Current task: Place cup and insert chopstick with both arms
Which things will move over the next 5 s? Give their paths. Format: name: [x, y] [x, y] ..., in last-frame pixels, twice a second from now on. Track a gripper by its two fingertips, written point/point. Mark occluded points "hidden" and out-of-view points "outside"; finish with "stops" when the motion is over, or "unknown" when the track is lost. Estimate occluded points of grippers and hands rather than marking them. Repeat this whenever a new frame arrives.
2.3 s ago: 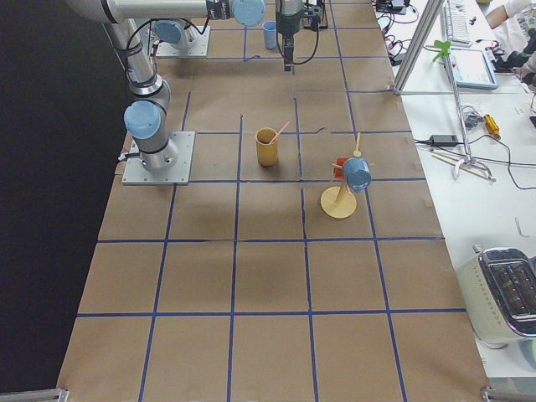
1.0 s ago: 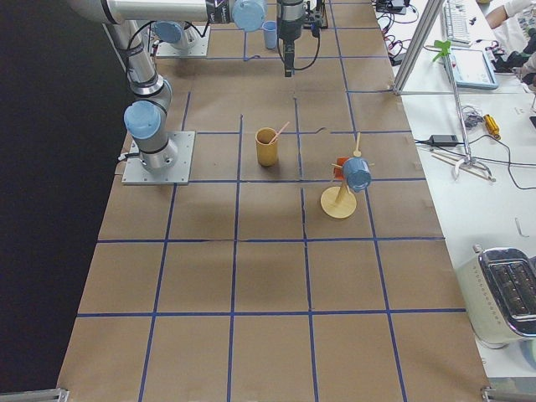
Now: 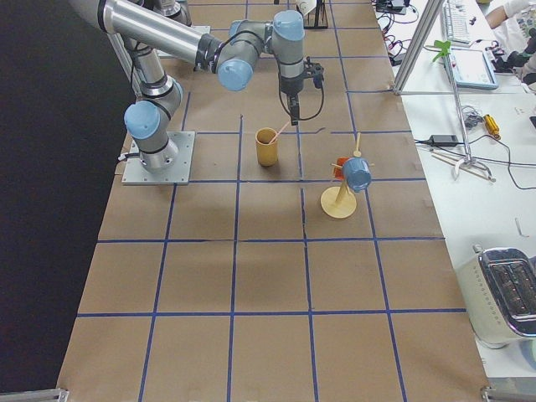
light blue cup: hidden hidden [270, 35] [270, 35] [270, 36] [270, 36] [279, 43] [290, 51] [296, 62] [292, 75] [292, 77]
pink chopstick: [274, 139] [274, 139] [274, 139] [276, 131] [279, 116] [282, 101] [282, 90] [282, 79] [281, 73] [280, 74] [286, 71]
left gripper: outside outside [271, 30]/[271, 26] [271, 30]/[271, 26] [271, 31]/[271, 27] [271, 32]/[271, 28] [279, 38]/[279, 34] [290, 45]/[290, 42] [296, 56]/[296, 52] [291, 68]/[291, 64] outside
right gripper: [295, 125]/[295, 119] [291, 128]/[291, 123] [288, 132]/[287, 127] [289, 123]/[289, 119] [295, 106]/[294, 102] [300, 88]/[300, 85] [302, 76]/[302, 74] [303, 66]/[303, 64] [302, 60]/[302, 58] [302, 61]/[302, 59] [307, 58]/[307, 55]

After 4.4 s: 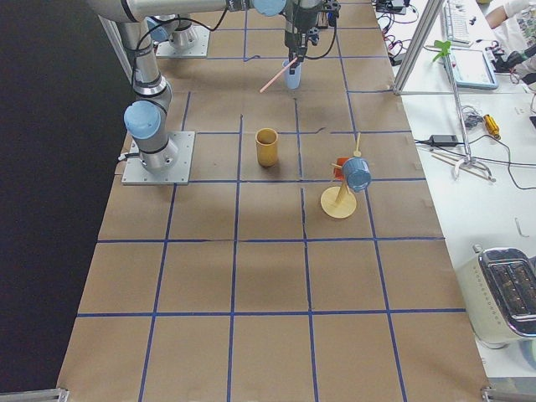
pink chopstick: [279, 75] [284, 72] [290, 69] [296, 67] [299, 64] [301, 62] [304, 61] [302, 65] [301, 69] stops
right gripper: [301, 62]/[301, 59] [305, 59]/[305, 56] [310, 55]/[310, 53] [315, 52]/[315, 49] [318, 50]/[318, 47] [320, 48]/[320, 46] [321, 47]/[321, 44] [319, 49]/[319, 46] [317, 51]/[316, 47] [312, 55]/[311, 50] [302, 64]/[301, 58]

